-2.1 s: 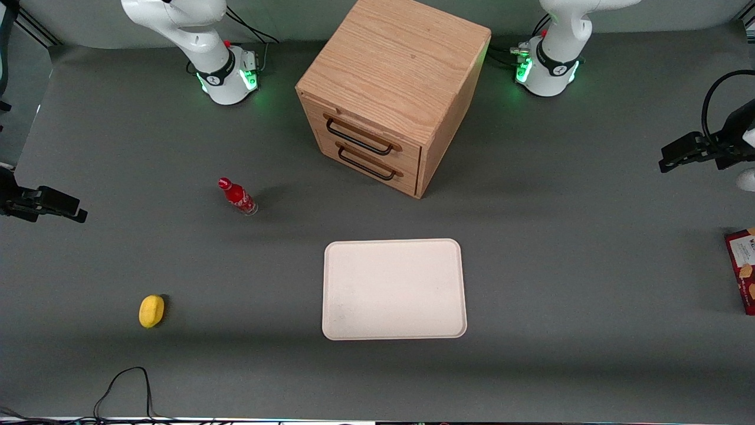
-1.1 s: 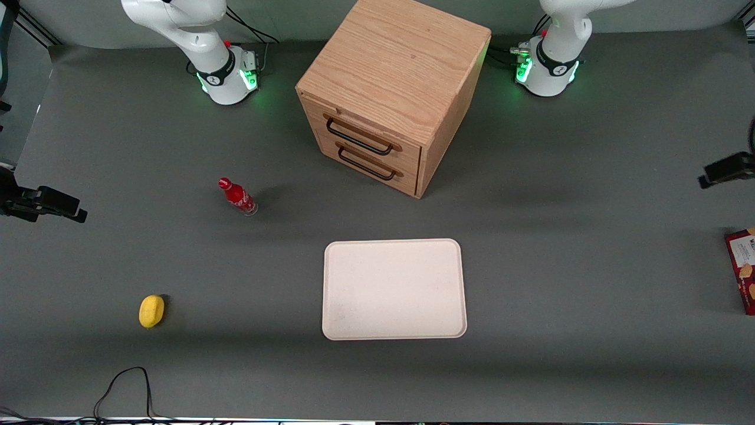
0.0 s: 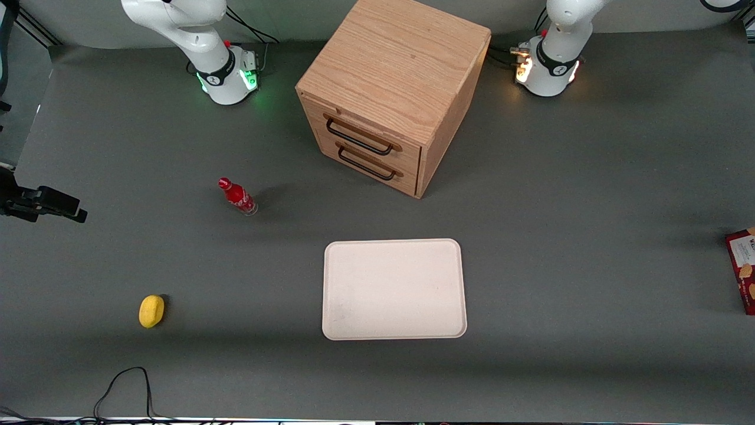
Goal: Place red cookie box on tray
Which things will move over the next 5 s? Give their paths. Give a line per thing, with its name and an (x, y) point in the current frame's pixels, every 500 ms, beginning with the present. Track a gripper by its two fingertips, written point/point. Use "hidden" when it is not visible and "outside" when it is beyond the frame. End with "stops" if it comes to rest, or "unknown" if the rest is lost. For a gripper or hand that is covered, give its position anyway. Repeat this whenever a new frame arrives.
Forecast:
red cookie box: (748, 272) (748, 272) (748, 272) (748, 272) (748, 272) (750, 272) hidden hidden hidden (717, 231) (571, 229)
gripper: outside outside outside outside outside outside outside outside outside (737, 225)/(739, 225) (543, 219)/(544, 219)

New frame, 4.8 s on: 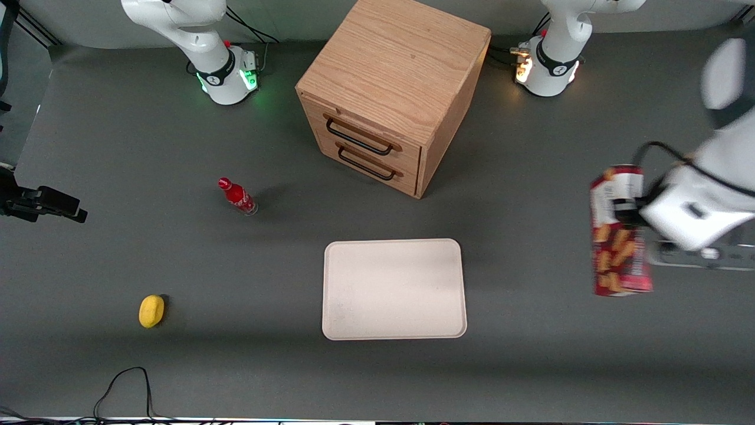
red cookie box: (621, 231) (513, 227) (456, 239) (455, 268) (450, 279) stops
gripper: (628, 225)/(629, 225) (471, 214)/(472, 214) (461, 231)/(462, 230) (453, 262)/(454, 262) (449, 276)/(450, 275) (449, 277)/(450, 277) (439, 278)/(467, 274) (464, 236)/(508, 228) (533, 203)/(580, 194) (603, 184)/(652, 178) (642, 185)/(692, 180)

